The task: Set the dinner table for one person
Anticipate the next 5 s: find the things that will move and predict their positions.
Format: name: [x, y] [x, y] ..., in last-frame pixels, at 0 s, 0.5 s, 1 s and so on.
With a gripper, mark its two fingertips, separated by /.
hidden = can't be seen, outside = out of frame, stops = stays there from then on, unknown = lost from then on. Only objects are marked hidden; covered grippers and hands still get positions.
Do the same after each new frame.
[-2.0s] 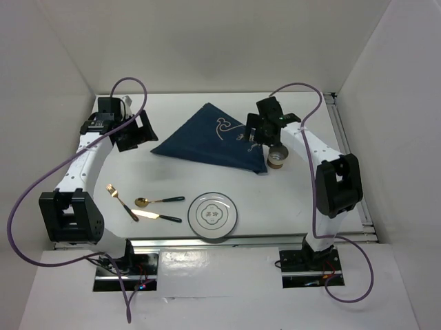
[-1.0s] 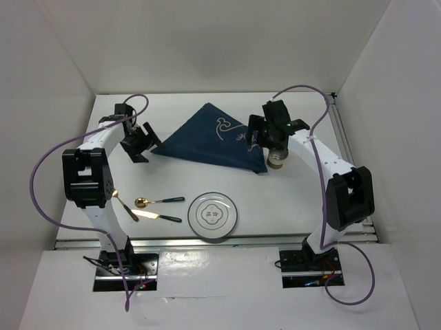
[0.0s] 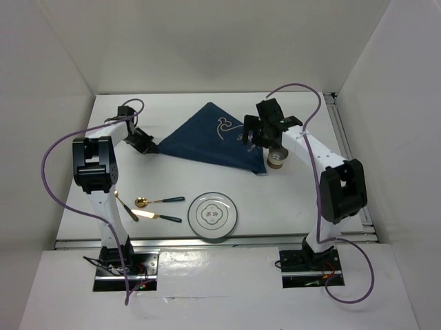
navy cloth placemat: [214, 140] [210, 142] [208, 144] [208, 144] [208, 144] [208, 144] [208, 145] [207, 145] [192, 127] [167, 128] [165, 140]
robot's left gripper: [159, 151]/[159, 151] [152, 155]/[152, 155] [152, 161]/[152, 161] [153, 161]/[153, 161] [153, 161]/[153, 161] [152, 161]/[152, 161] [152, 162]/[152, 162] [151, 161]/[151, 161] [146, 101]/[146, 101] [137, 98]/[137, 98] [140, 129]/[140, 129]
robot's right gripper: [244, 143]/[265, 146] [234, 126]/[250, 129] [234, 133]/[248, 137] [229, 136]/[243, 138] [228, 132]/[240, 134] [230, 137]/[242, 139] [235, 138]/[235, 138] [236, 128]/[236, 128] [237, 86]/[237, 86] [244, 70]/[244, 70] [210, 135]/[229, 135]

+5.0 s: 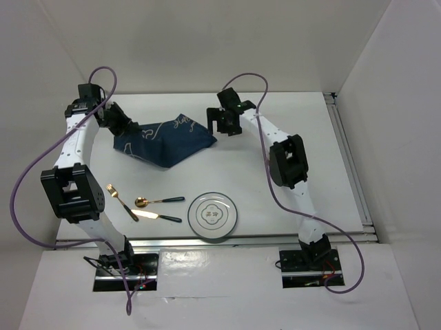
navy cloth placemat: [165, 140] [165, 140] [177, 134] [195, 126] [200, 147] [199, 147] [199, 146] [207, 126] [213, 122] [211, 151] [210, 154]
robot's left gripper: [140, 129]/[140, 129] [138, 131]/[138, 131] [139, 128]/[139, 128] [135, 102]/[135, 102] [159, 149]/[159, 149] [156, 147]/[156, 147] [155, 148]/[155, 148] [152, 132]/[152, 132] [149, 123]/[149, 123] [154, 151]/[154, 151] [154, 151]/[154, 151]
robot's right gripper: [209, 135]/[228, 135] [195, 132]/[210, 131] [209, 126]/[209, 126] [246, 82]/[252, 81] [250, 126]/[267, 127] [229, 132]/[245, 132] [233, 138]/[235, 139] [236, 113]/[237, 113] [248, 90]/[249, 90] [244, 141]/[246, 142] [239, 145]/[248, 146]

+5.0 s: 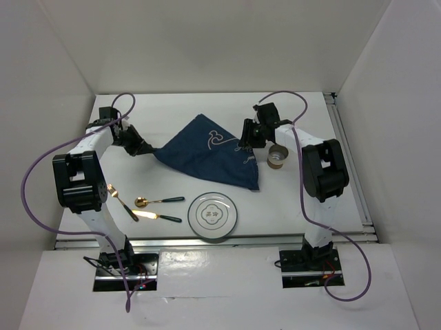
navy cloth placemat: [210, 154] [210, 154] [210, 150] [212, 114] [214, 131] [211, 153] [210, 154] [210, 155] [209, 155] [209, 155] [209, 146]
robot's left gripper: [154, 151]/[154, 151] [154, 151]/[154, 151] [153, 151]/[153, 151] [148, 113]/[148, 113] [151, 143]/[151, 143] [152, 150]/[152, 150] stops
robot's right gripper: [239, 145]/[248, 146] [241, 144]/[250, 145] [248, 144]/[248, 144] [252, 83]/[252, 83] [251, 118]/[251, 118] [246, 133]/[247, 133] [242, 135]/[250, 136] [247, 139]/[247, 139] [244, 147]/[254, 148] [243, 151]/[253, 152] [250, 143]/[250, 143]

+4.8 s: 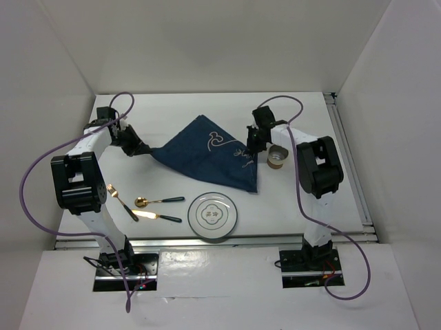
navy cloth placemat: [209, 155] [210, 126] [202, 116] [192, 118] [198, 119] [197, 141] [196, 147] [198, 152] [203, 157] [206, 160] [207, 160]
robot's left gripper: [150, 151]/[150, 151] [143, 117]/[143, 117] [119, 86]/[119, 86] [124, 82]/[124, 82] [132, 79]/[132, 79] [135, 146]/[142, 135] [152, 155]/[152, 155] [164, 168]/[164, 168] [171, 181]/[171, 181] [174, 181]/[174, 181] [160, 154]/[170, 149]
robot's right gripper: [247, 152]/[247, 152] [258, 110]/[258, 110] [269, 87]/[269, 87] [256, 86]/[256, 86] [258, 74]/[258, 74] [266, 126]/[280, 129] [225, 155]/[225, 155] [230, 166]/[230, 166] [241, 176]/[241, 176] [244, 178]/[244, 178] [250, 139]/[267, 145]

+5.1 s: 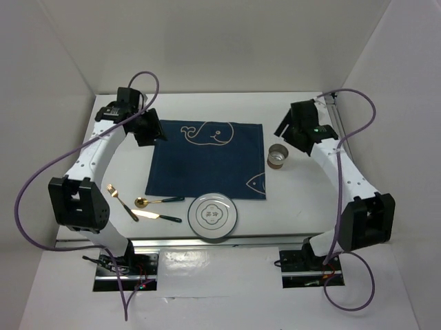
metal cup with brown band: [277, 156] [277, 156] [275, 136] [257, 129] [252, 127] stops
white patterned plate: [212, 215] [212, 215] [212, 215] [212, 215] [212, 215] [212, 216] [218, 216] [221, 204] [214, 176] [210, 161] [210, 157]
robot's left gripper: [156, 144]/[167, 139] [166, 175]/[175, 173] [173, 199]/[180, 198] [176, 213]/[192, 210] [179, 221]/[196, 217] [185, 220]/[199, 217] [196, 215]/[198, 215] [200, 198]/[201, 198] [189, 160]/[191, 159] [190, 158]/[192, 157] [183, 160]/[197, 151]
robot's right gripper: [279, 134]/[295, 143] [283, 155]/[295, 162] [285, 137]/[285, 137] [263, 124]/[263, 124] [252, 124]/[269, 130] [259, 110]/[280, 117] [264, 126]/[286, 132] [268, 124]/[289, 131] [271, 124]/[293, 132] [274, 133]/[296, 140] [270, 136]/[292, 142]

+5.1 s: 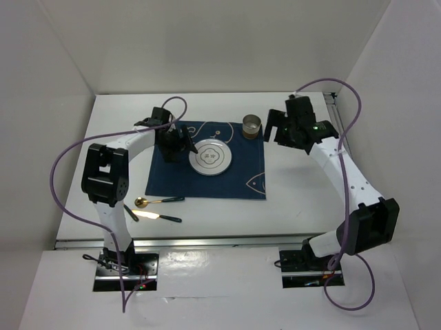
gold knife with dark handle: [156, 216] [156, 216] [157, 215] [161, 209] [184, 195] [246, 165] stops
gold fork with dark handle: [122, 203] [122, 203] [122, 203] [122, 203] [122, 203] [122, 203] [122, 203] [122, 203] [122, 203] [119, 205] [117, 164]
robot's left gripper: [181, 161]/[197, 152] [131, 127]/[150, 116] [115, 148]/[133, 133] [116, 147]/[134, 132] [119, 144]/[137, 130] [129, 160]/[148, 149] [119, 193]/[137, 179] [121, 205]/[134, 191] [124, 218]/[135, 204] [126, 212]/[127, 211] [129, 167]/[129, 167]
robot's right gripper: [264, 138]/[286, 143] [182, 203]/[198, 188] [168, 226]/[179, 210] [173, 218]/[175, 215] [199, 204]/[201, 202] [248, 177]/[251, 177] [245, 175]/[252, 177] [238, 168]/[257, 172] [240, 163]/[260, 166] stops

